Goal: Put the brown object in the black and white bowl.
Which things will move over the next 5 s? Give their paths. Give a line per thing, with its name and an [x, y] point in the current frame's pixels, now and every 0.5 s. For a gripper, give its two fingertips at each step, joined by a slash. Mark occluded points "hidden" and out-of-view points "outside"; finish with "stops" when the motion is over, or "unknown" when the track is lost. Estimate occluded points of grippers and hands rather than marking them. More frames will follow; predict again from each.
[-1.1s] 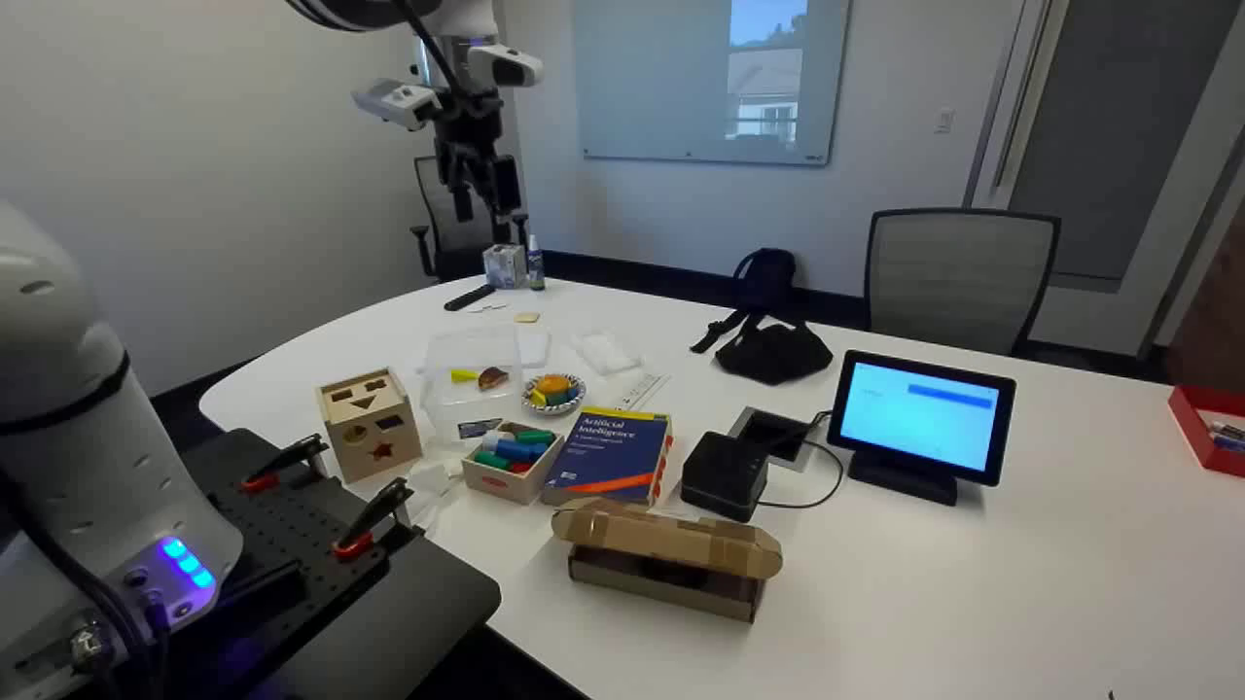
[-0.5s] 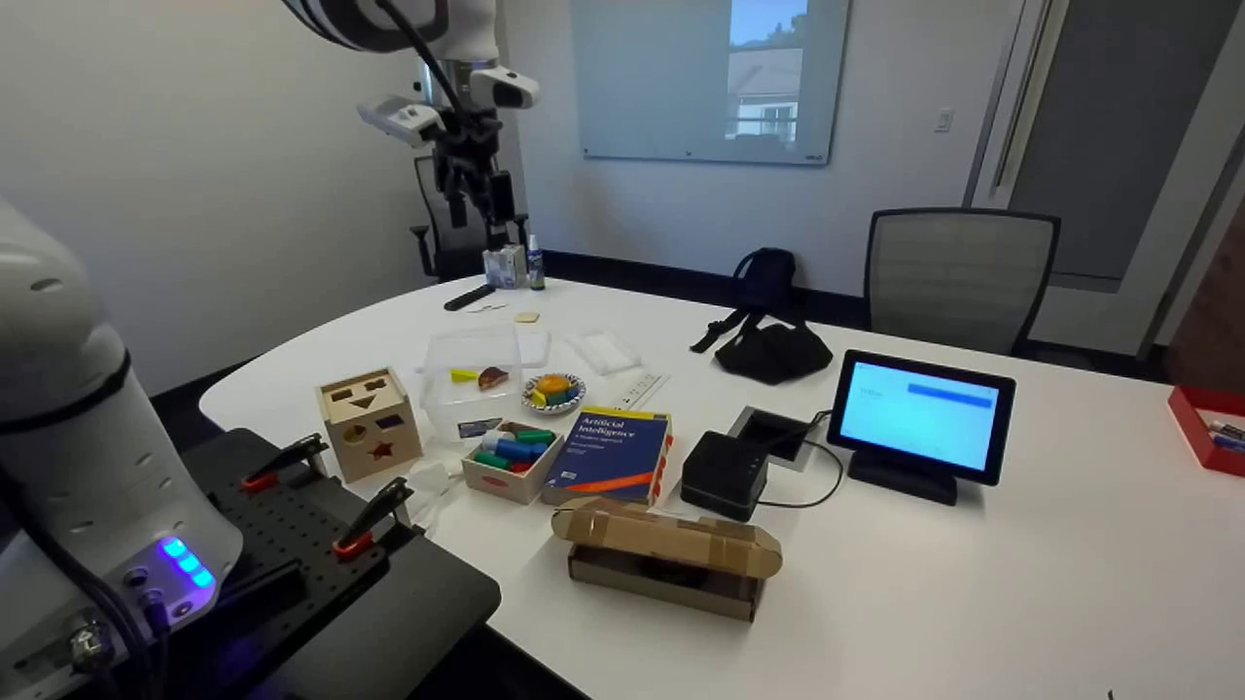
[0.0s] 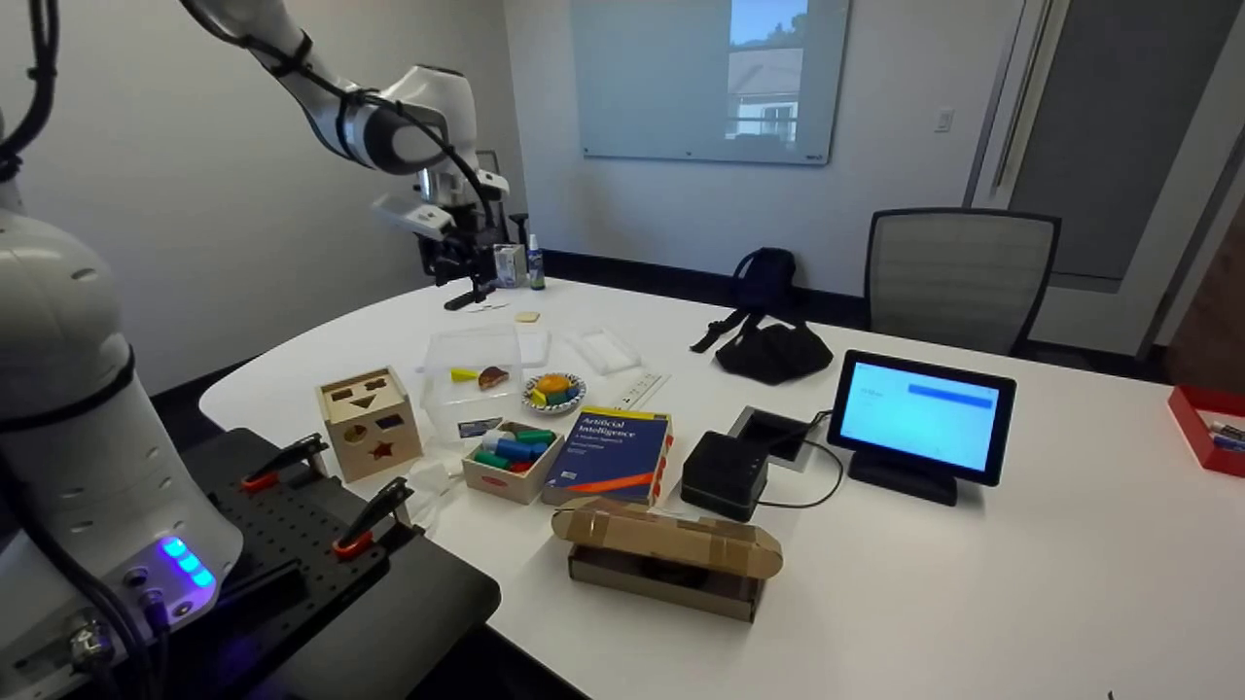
brown toy food piece: [492, 377] [492, 377] [492, 377] [492, 377] [492, 377] [492, 377] [492, 377] [494, 377] [493, 359] [518, 349] [554, 343]
gripper: [480, 301]/[444, 286] [492, 324]/[457, 312] [507, 349]/[474, 338] [496, 373]/[466, 363] [500, 379]/[472, 368] [505, 380]/[477, 369] [505, 382]/[479, 371] [503, 380]/[485, 372] [499, 369]/[481, 361] [531, 322]/[514, 312] [578, 328]/[561, 318]

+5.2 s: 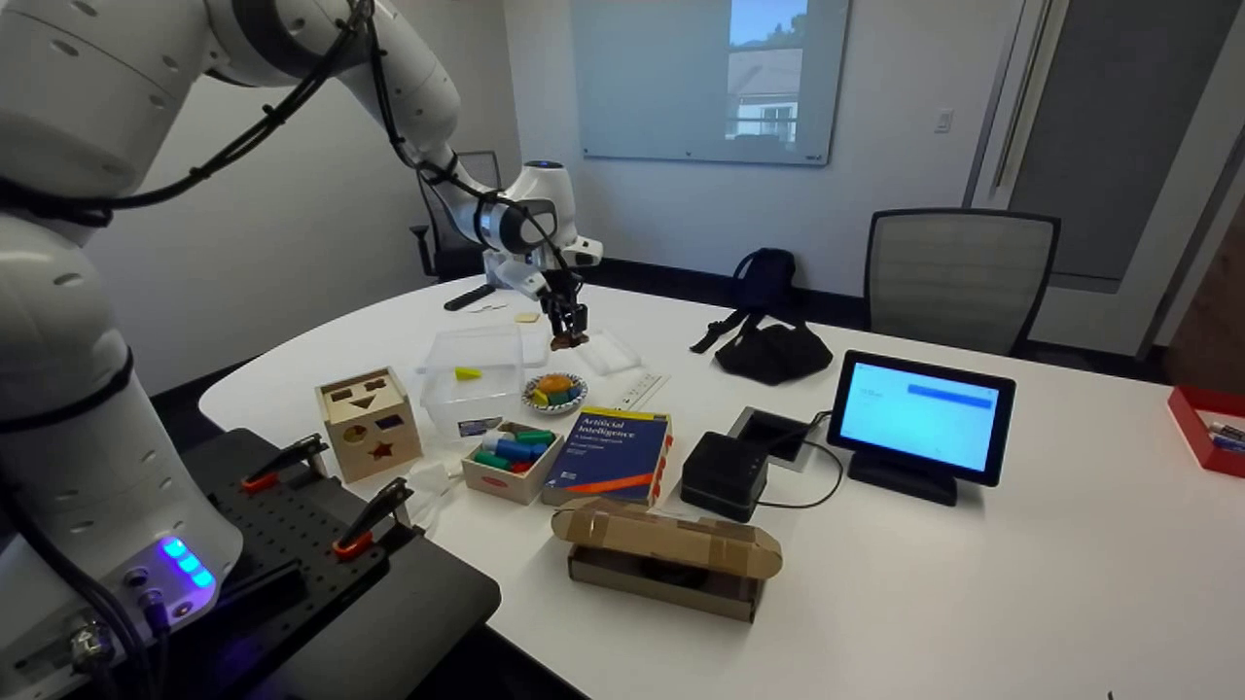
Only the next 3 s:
brown toy food piece: [568, 340] [563, 371] [565, 378] stops
gripper: [575, 344]/[559, 334] [568, 375]/[554, 365] [571, 389]/[557, 378] [573, 386]/[560, 375] [575, 390]/[555, 374] [571, 377]/[551, 361] [554, 326]/[528, 314]

